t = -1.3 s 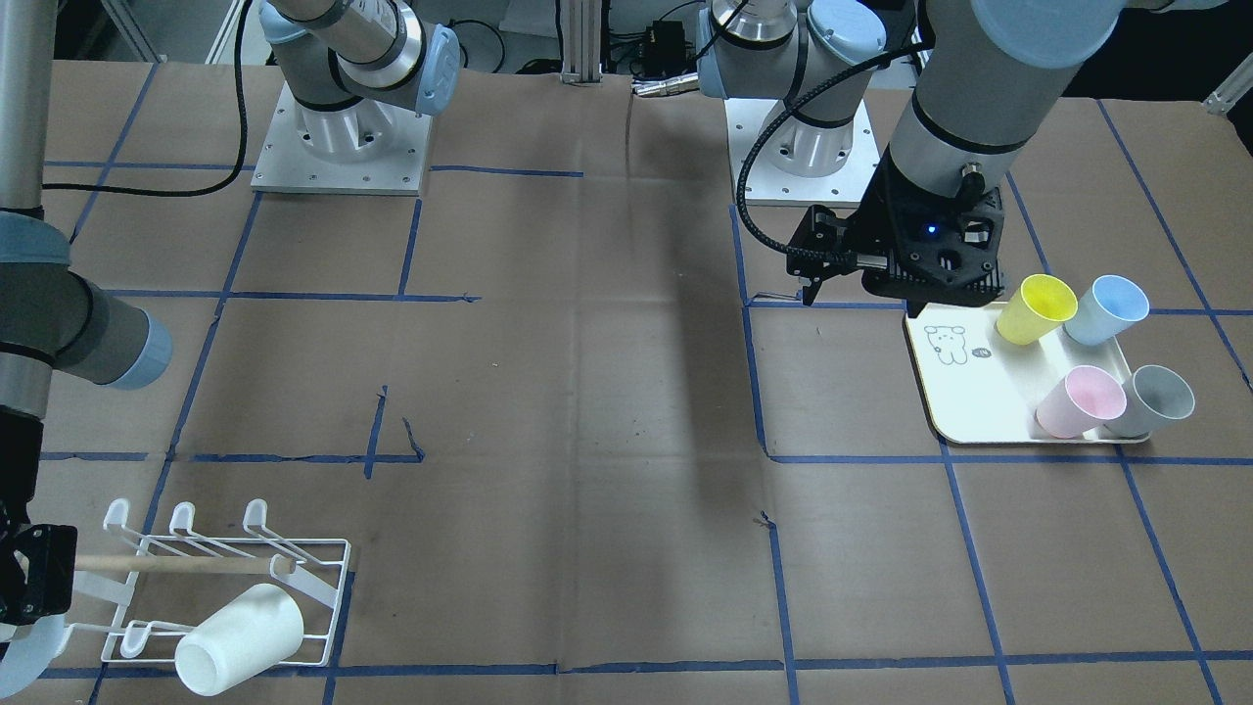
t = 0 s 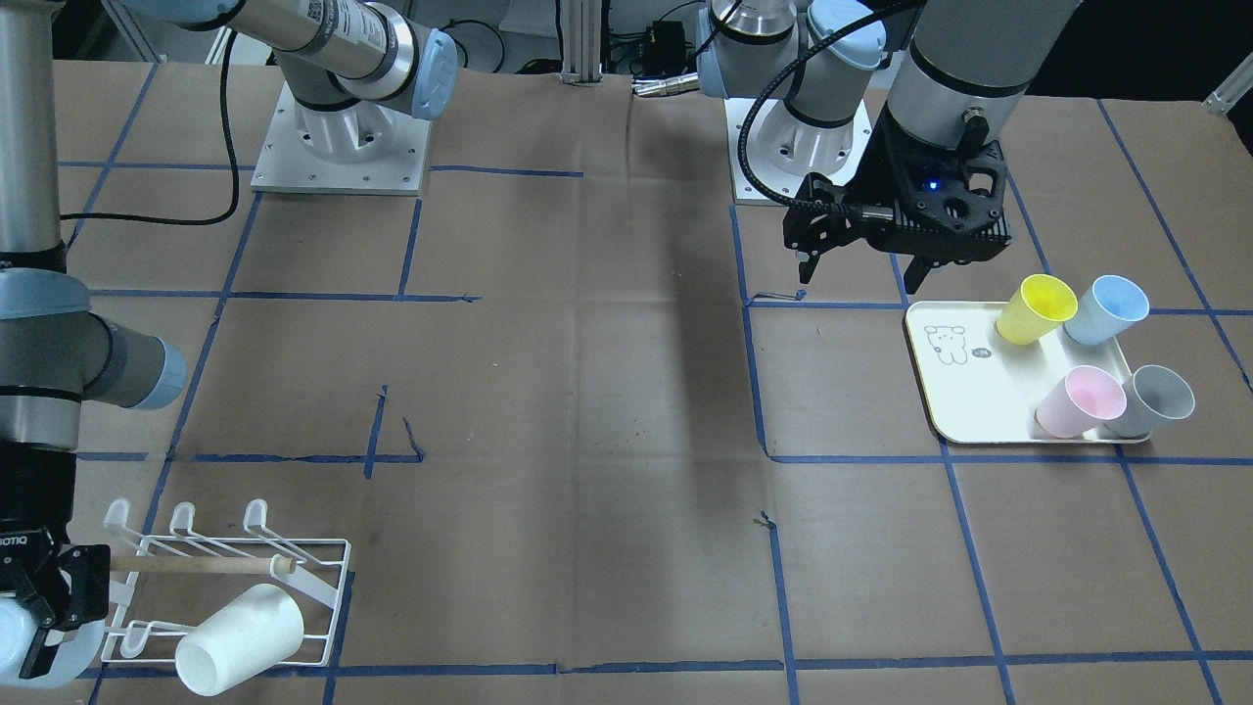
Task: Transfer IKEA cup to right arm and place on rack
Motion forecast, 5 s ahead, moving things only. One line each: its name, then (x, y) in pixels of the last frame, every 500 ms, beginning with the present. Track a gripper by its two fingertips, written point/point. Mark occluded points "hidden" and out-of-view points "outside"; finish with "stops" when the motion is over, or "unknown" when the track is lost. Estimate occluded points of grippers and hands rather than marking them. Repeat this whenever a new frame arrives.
light blue cup: (43, 644) (65, 647) (82, 648) stops
robot's right gripper: (28, 690)/outside (52, 672)/outside (41, 669)/outside (54, 637)/outside (80, 519)/outside (229, 329)/(128, 326) (321, 131)/(216, 138) (354, 111)/(257, 116) (343, 157)/(242, 163) (342, 173)/(240, 179) (338, 181)/(237, 186)

